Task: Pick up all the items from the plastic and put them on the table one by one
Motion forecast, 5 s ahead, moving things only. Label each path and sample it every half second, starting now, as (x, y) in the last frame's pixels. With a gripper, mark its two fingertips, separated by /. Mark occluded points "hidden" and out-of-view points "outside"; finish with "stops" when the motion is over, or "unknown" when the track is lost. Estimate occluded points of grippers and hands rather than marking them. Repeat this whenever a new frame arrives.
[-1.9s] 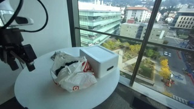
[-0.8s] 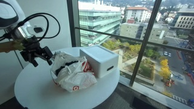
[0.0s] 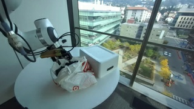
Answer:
dark blue cloth: (66, 67) (66, 68) (66, 68) (64, 67) (62, 63) (44, 48) (27, 44) (28, 64) (29, 74) (30, 75) (31, 76)
gripper: (70, 63)/(61, 65) (76, 73)/(67, 74) (75, 76)/(69, 76) (72, 75)/(70, 75) (65, 60)/(64, 61) (45, 35)/(44, 36) (10, 17)/(9, 19) (26, 48)/(25, 49) (35, 62)/(31, 64) (36, 45)/(28, 50) (50, 51)/(45, 54)

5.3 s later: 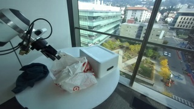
pale peach cloth: hidden hidden hidden hidden hidden hidden (62, 62) (43, 50) (24, 45) (30, 64) (32, 70)
gripper: (59, 58)/(55, 59) (71, 63)/(65, 63) (78, 69)/(72, 68) (80, 73)/(75, 71) (80, 75)/(77, 74) (76, 73)/(75, 72) (68, 62)/(67, 62) (46, 45)/(45, 46) (27, 39)/(25, 40) (36, 65)/(34, 66) (39, 57)/(32, 58)

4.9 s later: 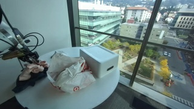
bright pink cloth: hidden hidden hidden hidden hidden hidden hidden hidden (69, 66) (49, 54) (31, 44)
gripper: (38, 62)/(33, 64) (45, 45)/(37, 47) (59, 54)/(52, 55) (65, 67)/(59, 66) (71, 74)/(65, 73) (73, 75)/(67, 73) (75, 78)/(69, 75) (73, 75)/(70, 74) (73, 62)/(72, 62) (59, 52)/(58, 52) (28, 29)/(28, 31)

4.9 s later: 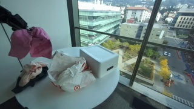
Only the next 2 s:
bright pink cloth: (31, 43) (30, 50) (30, 56) (34, 61) (37, 65)
gripper: (34, 32)/(33, 33) (23, 30)/(22, 31) (36, 55)/(34, 56) (42, 53)/(35, 55) (36, 48)/(28, 50)

